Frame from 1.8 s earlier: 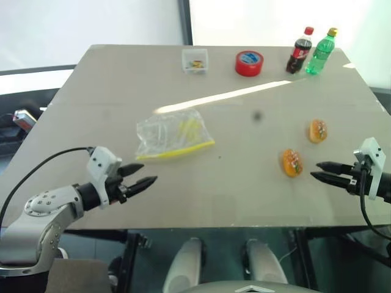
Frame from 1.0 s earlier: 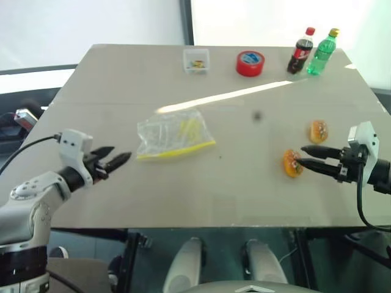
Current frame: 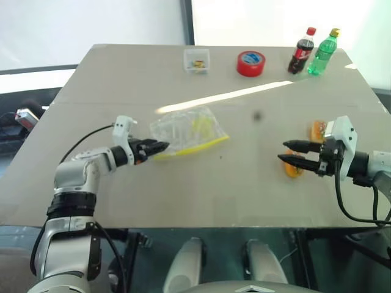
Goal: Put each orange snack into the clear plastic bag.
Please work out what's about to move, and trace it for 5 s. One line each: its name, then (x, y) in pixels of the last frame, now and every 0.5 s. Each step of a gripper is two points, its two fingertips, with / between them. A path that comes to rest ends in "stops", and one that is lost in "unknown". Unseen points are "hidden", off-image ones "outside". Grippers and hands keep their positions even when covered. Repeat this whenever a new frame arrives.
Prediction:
clear plastic bag with yellow zipper: (188, 132) (192, 132) (201, 140) (206, 144) (205, 144) (204, 138) (205, 132) (206, 125) (207, 123) (208, 122) (212, 121)
left gripper: (161, 142)/(170, 144) (170, 149)/(174, 151) (181, 159)/(182, 160) (185, 163)/(186, 164) (185, 163)/(186, 164) (184, 155)/(185, 157) (184, 145)/(187, 151) (183, 135)/(188, 145) (185, 136)/(187, 142) (186, 139)/(187, 141) (191, 137)/(192, 139)
right gripper: (283, 143)/(277, 156) (277, 141)/(272, 154) (251, 145)/(248, 159) (235, 149)/(234, 161) (235, 151)/(234, 157) (233, 149)/(233, 152) (232, 142)/(232, 144) (232, 134)/(232, 136) (231, 133)/(231, 135) (234, 130)/(232, 141) (224, 130)/(222, 138)

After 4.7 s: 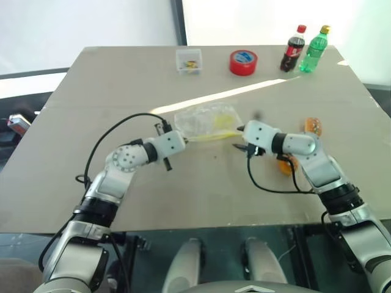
clear plastic bag with yellow zipper: (208, 122) (215, 120) (218, 121) (218, 120) (218, 119) (219, 119) (218, 115) (219, 114) (219, 114) (227, 116) (233, 118)
orange snack bun: (287, 162) (287, 162) (287, 162) (287, 162) hidden hidden (287, 162) (286, 161) (273, 149) (257, 138) (248, 134)
left gripper: (186, 140)/(188, 142) (194, 136)/(195, 137) (196, 135)/(197, 137) (199, 136)/(200, 137) (202, 134)/(204, 136) (203, 132)/(204, 133) (201, 130)/(203, 132) (203, 128)/(204, 130) (204, 128)/(205, 130) (213, 132)/(214, 134) (222, 137)/(223, 139)
right gripper: (236, 128)/(232, 144) (216, 131)/(214, 134) (216, 129)/(216, 132) (226, 124)/(219, 131) (234, 116)/(220, 132) (247, 118)/(233, 138) (277, 131)/(257, 150) (289, 150)/(269, 162) (277, 146)/(266, 154) (260, 136)/(252, 142) (252, 132)/(244, 137)

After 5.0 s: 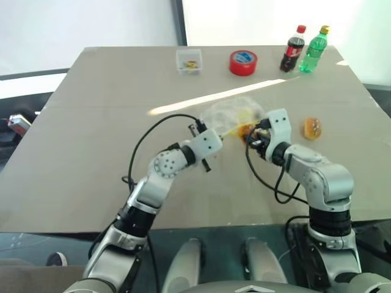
clear plastic bag with yellow zipper: (233, 118) (233, 121) (234, 125) (236, 129) (243, 129) (246, 129) (245, 129) (245, 129) (244, 129) (242, 126) (239, 124)
orange snack bun: (248, 134) (244, 132) (239, 130) (239, 132) (242, 133) (242, 134) (241, 136) (242, 136) (241, 133) (239, 128) (237, 122)
orange snack bun: (313, 128) (313, 128) (313, 128) (313, 128) (313, 128) (315, 128) (316, 128) (297, 130) (267, 131) (259, 126) (251, 122)
left gripper: (222, 137)/(223, 139) (225, 139)/(226, 140) (228, 140)/(229, 142) (226, 140)/(227, 141) (225, 139)/(227, 140) (231, 142)/(232, 144) (227, 145)/(229, 146) (228, 145)/(229, 146) (229, 145)/(230, 147) (231, 146)/(232, 147) (232, 146)/(234, 148)
right gripper: (252, 132)/(244, 137) (245, 129)/(236, 133) (238, 125)/(229, 128) (252, 124)/(241, 130) (298, 116)/(277, 130) (320, 120)/(299, 125) (321, 125)/(307, 128) (300, 127)/(292, 131) (271, 128)/(264, 133) (264, 127)/(258, 132) (258, 125)/(252, 131)

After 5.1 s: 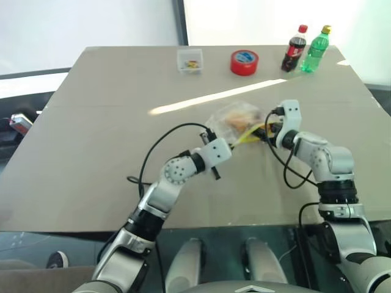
clear plastic bag with yellow zipper: (238, 124) (238, 123) (237, 123) (236, 123) (253, 117) (265, 116) (262, 132) (265, 134) stops
orange snack bun: (237, 121) (235, 120) (233, 120) (232, 120) (250, 121) (264, 124) (264, 135) stops
orange snack bun: (249, 121) (248, 121) (248, 123) (247, 124) (263, 119) (274, 120) (269, 138) stops
left gripper: (233, 146)/(234, 148) (233, 146)/(234, 148) (232, 145)/(233, 147) (232, 145)/(233, 147) (233, 125)/(235, 127) (234, 111)/(236, 114) (234, 120)/(235, 122) (237, 121)/(238, 123) (235, 120)/(236, 122) stops
right gripper: (257, 125)/(250, 131) (261, 123)/(256, 128) (267, 122)/(264, 126) (271, 120)/(269, 123) (294, 93)/(286, 104) (303, 75)/(291, 94) (264, 93)/(257, 121) (249, 108)/(246, 131) (243, 116)/(241, 128) (243, 118)/(242, 122) (241, 118)/(240, 121)

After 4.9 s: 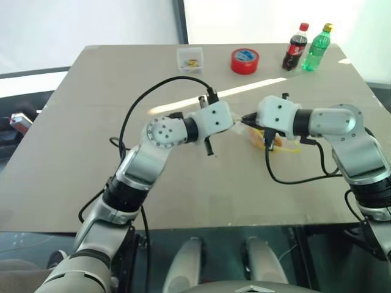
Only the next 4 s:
clear plastic bag with yellow zipper: (265, 132) (264, 132) (263, 134) (263, 134) (263, 134) (262, 136) (259, 136) (255, 116) (249, 86)
orange snack bun: (263, 136) (262, 136) (262, 137) (262, 137) (262, 137) (262, 142) (264, 142) (261, 125) (257, 101)
orange snack bun: (270, 136) (269, 136) (269, 139) (269, 139) (269, 139) (268, 140) (268, 137) (266, 118) (266, 92)
left gripper: (233, 120)/(235, 121) (233, 120)/(234, 121) (235, 120)/(236, 122) (235, 120)/(236, 122) (235, 120)/(236, 122) (236, 123)/(237, 125) (233, 126)/(234, 127) (226, 100)/(227, 103) (218, 62)/(219, 64)
right gripper: (241, 118)/(241, 121) (240, 117)/(239, 120) (239, 109)/(235, 129) (239, 114)/(237, 123) (239, 117)/(238, 121) (257, 127)/(257, 131) (280, 136)/(279, 140) (291, 111)/(289, 114) (291, 68)/(290, 71)

